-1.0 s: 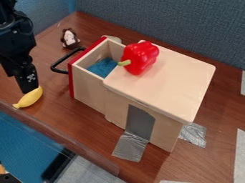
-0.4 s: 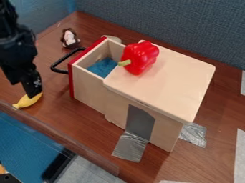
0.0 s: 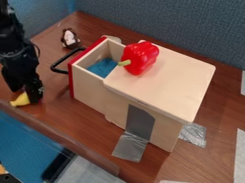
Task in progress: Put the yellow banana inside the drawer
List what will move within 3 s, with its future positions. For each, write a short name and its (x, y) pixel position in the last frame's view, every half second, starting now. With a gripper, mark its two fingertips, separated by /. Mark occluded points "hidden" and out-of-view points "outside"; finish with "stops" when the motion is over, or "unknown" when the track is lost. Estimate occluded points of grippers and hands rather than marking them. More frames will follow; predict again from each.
yellow toy banana: (26, 97) (22, 88) (44, 63) (82, 52) (101, 57) (106, 62) (110, 71)
red bell pepper: (140, 58) (140, 58) (140, 58) (140, 58) (143, 59) stops
black robot gripper: (15, 89)/(35, 101) (18, 83)/(31, 92) (43, 60)/(55, 68) (79, 50)/(93, 57) (96, 55)/(110, 62) (99, 56)/(115, 63) (95, 53)/(118, 61)

